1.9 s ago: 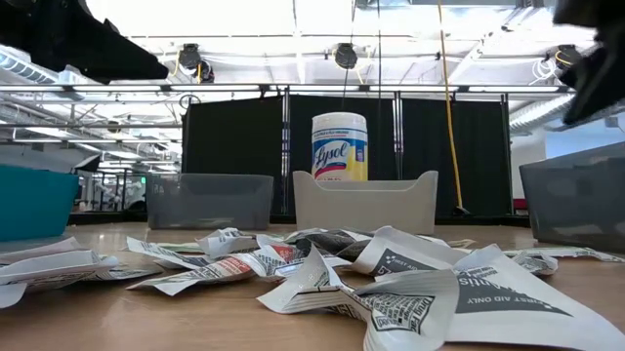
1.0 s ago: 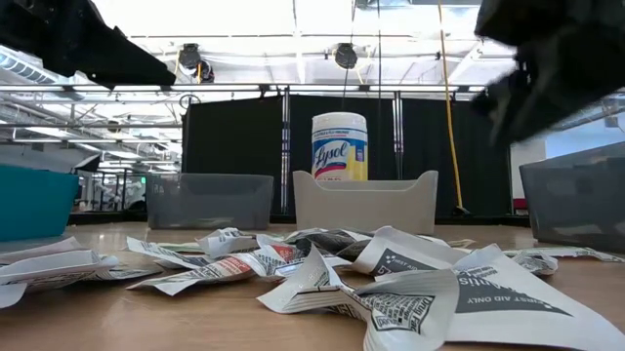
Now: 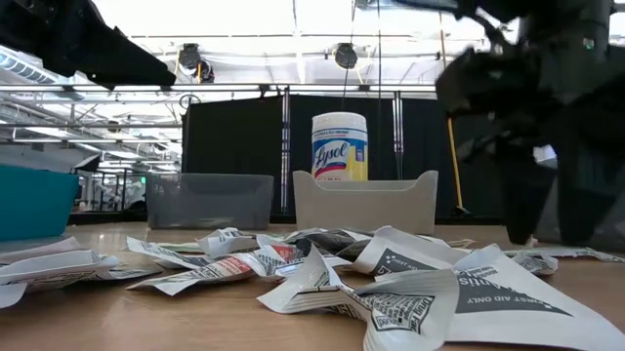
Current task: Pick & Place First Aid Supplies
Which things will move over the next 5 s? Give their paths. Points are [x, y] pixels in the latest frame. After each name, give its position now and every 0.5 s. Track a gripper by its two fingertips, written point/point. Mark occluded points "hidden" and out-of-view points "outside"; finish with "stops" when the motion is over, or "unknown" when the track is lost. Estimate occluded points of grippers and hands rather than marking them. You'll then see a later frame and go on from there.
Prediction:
long white wrapped bandage: [563, 253] [566, 252] [569, 249] [511, 197] [319, 108] [247, 144] [236, 203] [229, 239] stops
robot's left gripper: [175, 76]/[167, 68] [175, 76]/[167, 68] [175, 76]/[167, 68] [175, 76]/[167, 68] [175, 77]/[166, 69] [174, 80]/[165, 73] [173, 80]/[163, 72] [168, 85]/[156, 75] [221, 146]/[214, 139] [244, 198]/[241, 201] [224, 243]/[221, 247]
robot's right gripper: [560, 263]/[517, 261] [565, 278]/[536, 273] [555, 277]/[547, 276] [496, 213]/[490, 215] [316, 119]/[314, 121] [244, 157]/[244, 158] [239, 164]/[239, 166] [254, 165]/[251, 169] [401, 122]/[378, 131] [490, 74]/[459, 84] [521, 74]/[483, 82]

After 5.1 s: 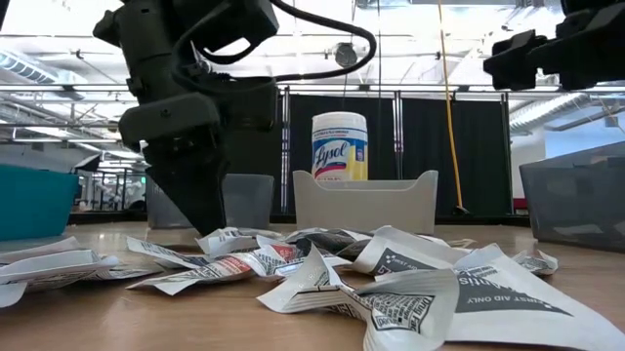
long white wrapped bandage: [229, 236] [229, 231] [221, 197] [213, 164] [207, 151] [204, 185] [202, 222] stops
robot's left gripper: [224, 244]/[221, 248] [224, 246]/[223, 249] [214, 216]/[213, 217] [203, 153]/[203, 154] [207, 153]/[207, 155] [202, 164]/[202, 165] [202, 164]/[203, 166] [202, 159]/[201, 159] [238, 115]/[231, 107] [268, 201]/[258, 213] [274, 216]/[265, 223]
robot's right gripper: [525, 66]/[485, 75] [526, 66]/[486, 76] [526, 69]/[486, 78] [526, 69]/[486, 79] [527, 70]/[487, 80] [527, 70]/[487, 80] [528, 72]/[487, 82] [528, 75]/[488, 84] [528, 75]/[488, 84] [528, 73]/[487, 83] [528, 79]/[488, 88]

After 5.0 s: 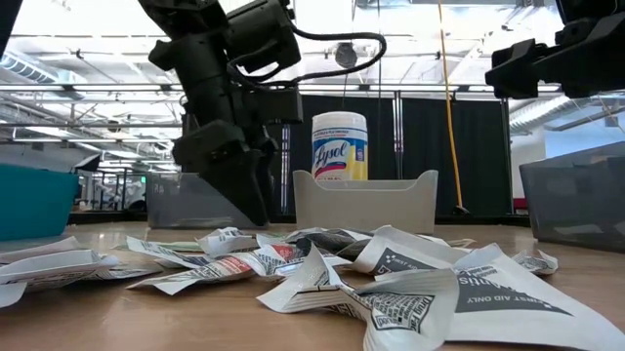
thin pale wrapped bandage: [296, 238] [296, 238] [293, 235] [290, 232] [269, 232] [202, 232] [204, 221] [209, 151] [210, 146] [206, 160] [202, 174]
robot's left gripper: [274, 216]/[265, 223] [269, 229]/[259, 236] [263, 240]/[254, 245] [256, 244]/[251, 248] [223, 241]/[217, 244] [168, 232]/[161, 236] [175, 224]/[168, 228] [196, 148]/[193, 150] [197, 151]/[197, 153] [188, 170]/[187, 172] [189, 176]/[188, 178]

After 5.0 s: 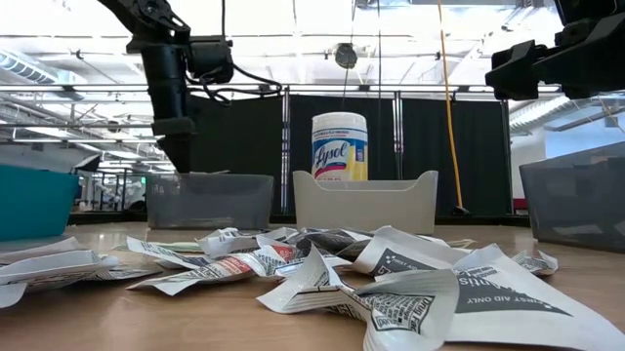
thin pale wrapped bandage: [202, 174] [202, 202] [202, 219] stops
robot's left gripper: [189, 176]/[188, 178] [186, 175]/[187, 180] [188, 151]/[190, 153] [219, 102]/[215, 97] [241, 69]/[231, 56] [246, 100]/[237, 98] [219, 91]/[216, 94] [187, 45]/[178, 35] [183, 50]/[174, 41] [183, 58]/[175, 50] [189, 61]/[182, 55]
robot's right gripper: [529, 79]/[488, 88] [529, 79]/[488, 88] [529, 79]/[488, 88] [529, 79]/[488, 88] [533, 76]/[491, 87] [520, 44]/[476, 60] [433, 88]/[397, 101] [366, 147]/[352, 157] [346, 187]/[336, 193] [362, 229]/[353, 230] [370, 246]/[360, 246]

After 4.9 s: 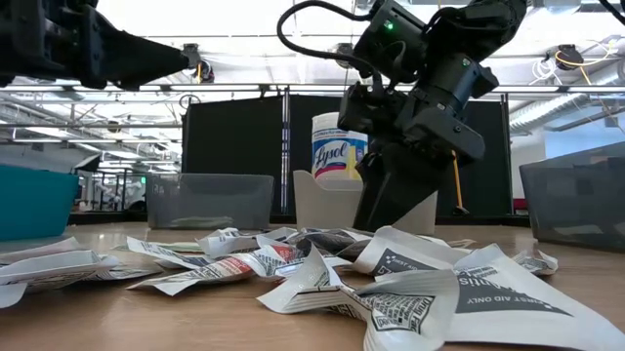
small white packet: [400, 239] [402, 239] [403, 239] [403, 239] [403, 239] [403, 239] [403, 239] [409, 231] [388, 161] [381, 161] [375, 162]
robot's left gripper: [187, 59]/[180, 52] [190, 62]/[183, 55] [190, 62]/[183, 55] [190, 62]/[183, 55] [193, 67]/[188, 61] [195, 71]/[190, 65] stops
robot's right gripper: [367, 245]/[358, 244] [386, 256]/[372, 254] [384, 229]/[371, 227] [373, 221]/[364, 218] [372, 229]/[364, 222] [391, 258]/[380, 248] [396, 259]/[391, 254] [400, 245]/[395, 241] [380, 173]/[376, 173] [363, 159]/[362, 157] [366, 168]/[367, 167]

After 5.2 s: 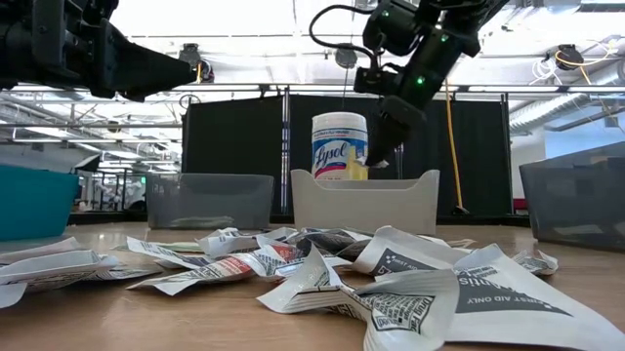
robot's left gripper: [195, 72]/[189, 66] [195, 72]/[189, 66] [195, 73]/[190, 67] [222, 71]/[211, 58] outside [165, 98]/[112, 51] outside outside outside outside outside
robot's right gripper: [369, 170]/[370, 169] [374, 174]/[375, 172] [376, 173]/[375, 168] [400, 125]/[390, 122] [443, 79]/[428, 82] [471, 73]/[449, 78] [475, 68]/[451, 74] [475, 66]/[451, 72] [475, 69]/[451, 74] stops

